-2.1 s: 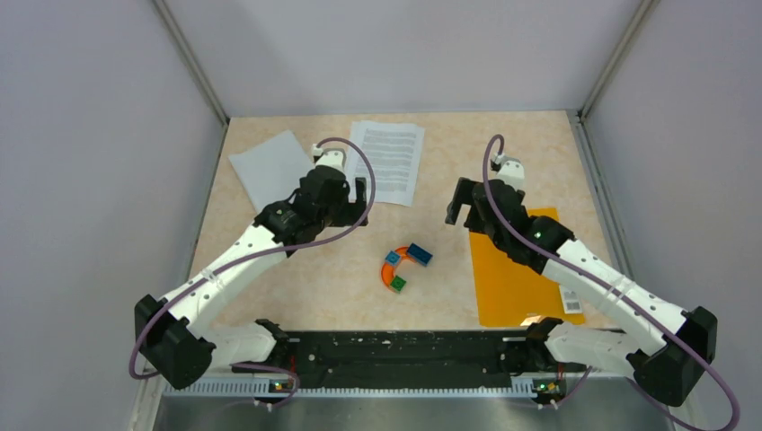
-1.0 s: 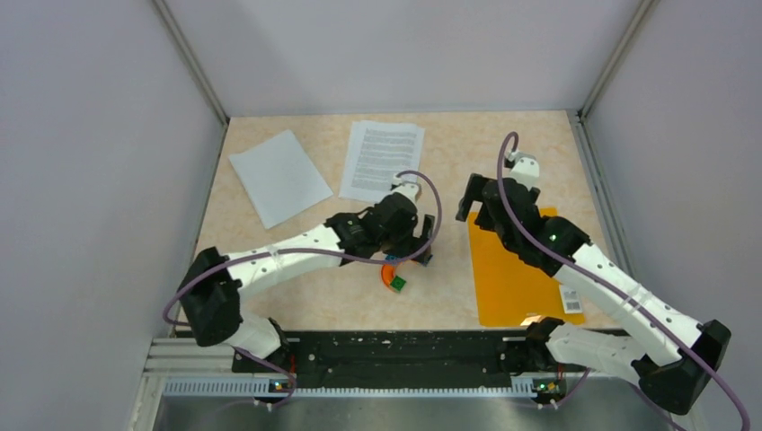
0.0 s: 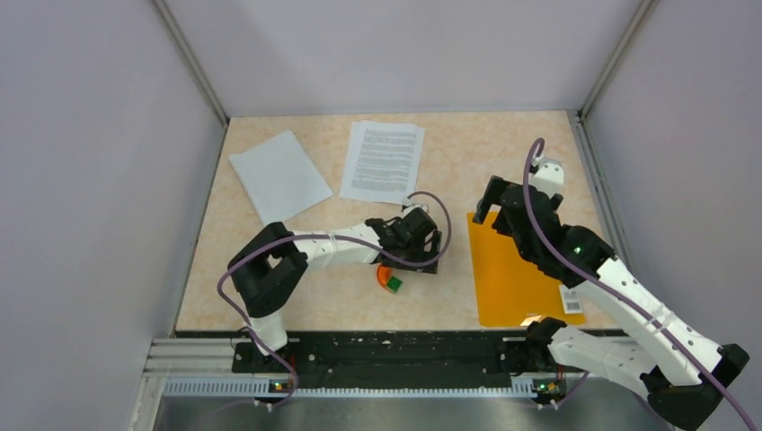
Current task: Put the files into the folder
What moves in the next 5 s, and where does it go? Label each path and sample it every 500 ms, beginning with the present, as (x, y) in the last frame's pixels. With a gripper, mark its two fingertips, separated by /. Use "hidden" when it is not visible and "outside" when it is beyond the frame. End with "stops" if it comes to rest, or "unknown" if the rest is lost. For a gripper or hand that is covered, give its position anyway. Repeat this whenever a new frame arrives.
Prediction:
orange curved toy with blue and green blocks: (399, 267) (350, 263) (297, 259) (254, 270) stops
orange folder: (523, 268) (523, 268) (523, 268) (523, 268) (523, 268) (523, 268) (523, 268) (521, 267) (514, 266) (481, 251) (452, 238)
robot's left gripper: (402, 265)/(434, 269) (362, 255)/(393, 250) (301, 255)/(327, 238) (257, 270)/(276, 244) (249, 240)/(271, 213) (333, 210)/(364, 199) (388, 247)/(418, 245) (388, 252)/(417, 250) (387, 255)/(416, 253) (383, 249)/(411, 244) (386, 245)/(413, 239)
robot's right gripper: (481, 202)/(520, 213) (480, 203)/(519, 213) (470, 206)/(509, 214) (460, 205)/(498, 211) (463, 205)/(501, 211) (493, 201)/(527, 216) (563, 243)/(584, 274) (560, 248)/(578, 279) (550, 247)/(569, 277) (501, 241)/(527, 262) (459, 238)/(490, 245)

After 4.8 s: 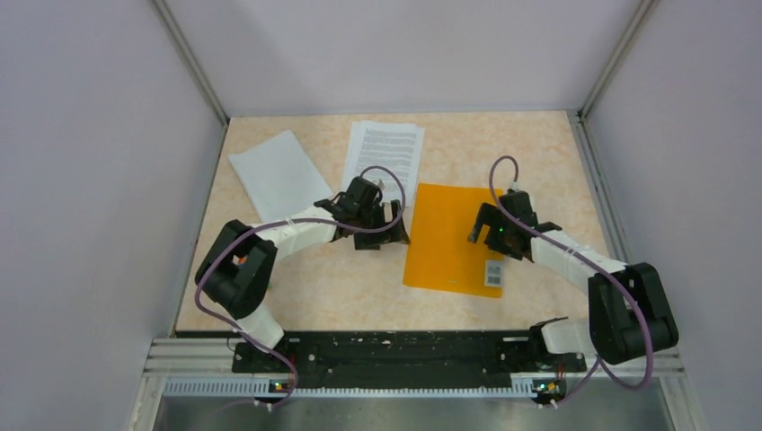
orange folder: (456, 239) (447, 236) (431, 251) (416, 266) stops
robot's left gripper: (380, 247)/(408, 242) (398, 244)/(424, 238) (390, 278)/(419, 275) (354, 277)/(385, 271) (345, 262)/(375, 254) (346, 266)/(376, 258) (348, 263)/(378, 255) (356, 262)/(385, 254) (365, 260)/(393, 251) stops
robot's right gripper: (470, 238)/(500, 250) (457, 239)/(489, 245) (446, 263)/(480, 263) (440, 265)/(471, 267) (451, 261)/(459, 261) (455, 263)/(457, 263) (460, 261)/(461, 261) (461, 259)/(462, 259) stops

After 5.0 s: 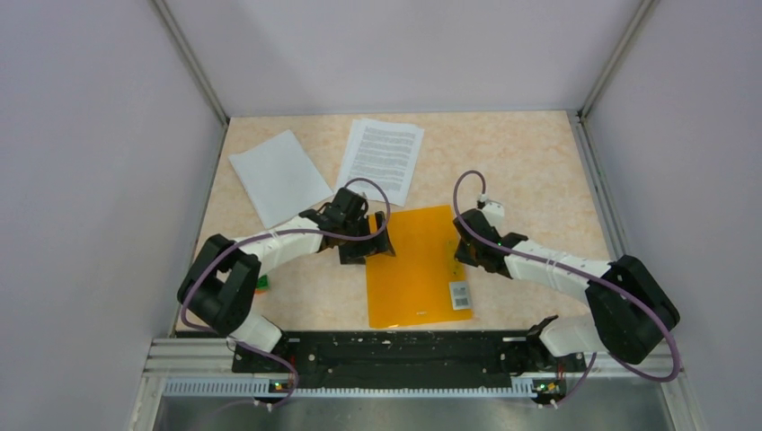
orange folder: (416, 267) (416, 267) (414, 267) (417, 265) (410, 259) (394, 250) (398, 248) (404, 247) (410, 248) (415, 252) (416, 252)
robot's left gripper: (366, 262)/(394, 254) (366, 262)/(394, 254) (368, 261)/(396, 254) (374, 259)/(398, 251) (384, 243)/(405, 234) (393, 222)/(415, 213) (412, 212)/(437, 204) (452, 233)/(481, 231) (466, 260)/(495, 261) (465, 273)/(495, 273) (429, 234)/(460, 232)
robot's right gripper: (462, 254)/(462, 254) (462, 253)/(463, 253) (468, 258)/(469, 258) (467, 258)/(468, 258) (466, 257)/(467, 257) (444, 256)/(444, 257) (437, 248)/(449, 251) (484, 211)/(507, 221) (504, 211)/(531, 222) (502, 217)/(530, 229) (481, 242)/(506, 253)

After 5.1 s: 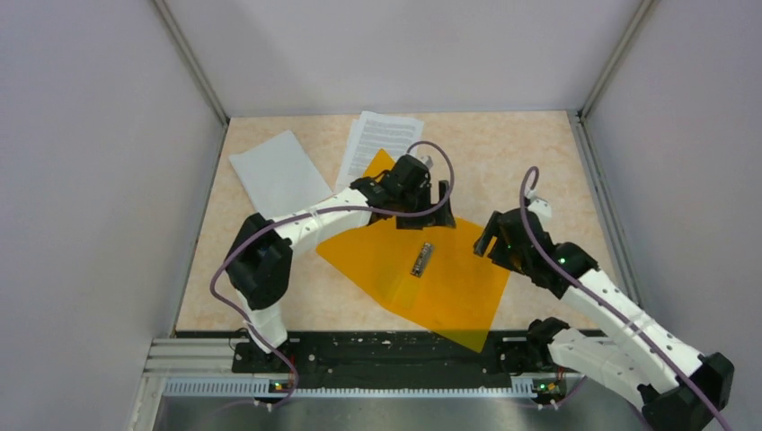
robot's left gripper: (424, 228)/(454, 225) (390, 206)/(421, 201) (386, 205)/(416, 200) (383, 208)/(414, 202) (377, 254)/(399, 249) (369, 263)/(377, 262) (368, 263)/(374, 262) (369, 263)/(375, 262) (370, 264)/(373, 263) stops
robot's right gripper: (476, 244)/(501, 255) (421, 245)/(447, 250) (412, 254)/(435, 255) (420, 258)/(428, 256) (422, 259)/(430, 258) (421, 259)/(430, 258) (423, 262)/(437, 260) (426, 268)/(430, 268) stops

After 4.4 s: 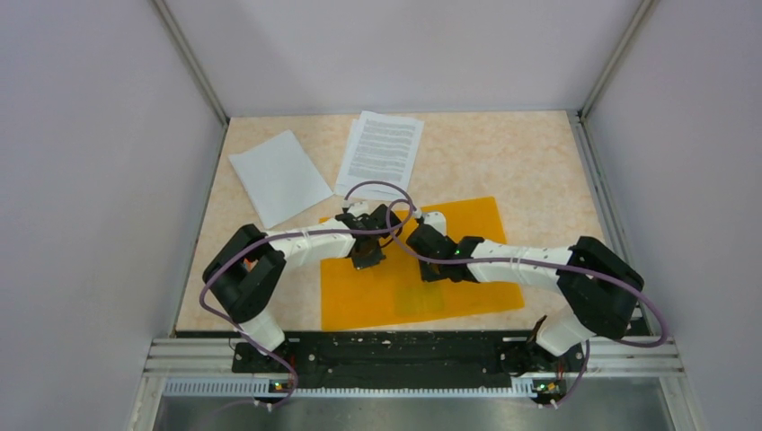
robot's left gripper: (370, 265)/(370, 265) (368, 265)/(368, 265) (368, 265)/(368, 265) (371, 264)/(371, 264) (375, 263)/(375, 263) (376, 267)/(376, 267) (375, 268)/(375, 268) (377, 266)/(377, 266) (372, 225)/(392, 220) (330, 145)/(357, 135) (333, 162)/(357, 154)
robot's right gripper: (425, 271)/(427, 271) (427, 272)/(428, 272) (429, 271)/(431, 271) (426, 259)/(431, 259) (437, 244)/(445, 244) (425, 269)/(425, 269) (422, 252)/(423, 252) (421, 242)/(422, 242) (406, 215)/(426, 219) (398, 160)/(410, 163) (384, 167)/(391, 169)

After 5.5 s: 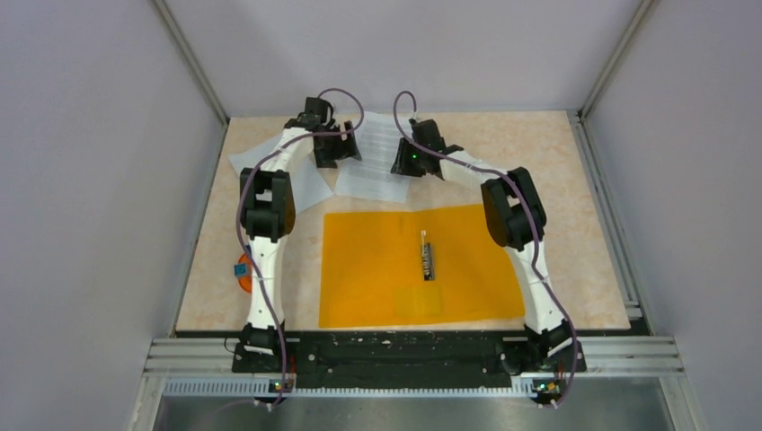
stack of printed sheets: (380, 156) (382, 157) (387, 156) (389, 155) (389, 156) (386, 158) (389, 156) (388, 128) (397, 157) (403, 162) (409, 154)
robot's left gripper: (336, 167)/(359, 159) (347, 172)/(363, 164) (355, 172)/(370, 158) (361, 167)/(374, 149) (363, 156)/(373, 136) (357, 169)/(368, 157) (363, 162)/(363, 162) (376, 106)/(376, 106) (388, 151)/(388, 151) (395, 140)/(395, 140) (406, 129)/(406, 129)
robot's right gripper: (392, 173)/(399, 174) (394, 175)/(402, 175) (395, 175)/(403, 175) (398, 175)/(405, 175) (398, 175)/(405, 175) (398, 175)/(405, 175) (398, 171)/(415, 173) (437, 135)/(452, 151) (424, 165)/(425, 194) (424, 157)/(417, 186) (427, 157)/(418, 187)

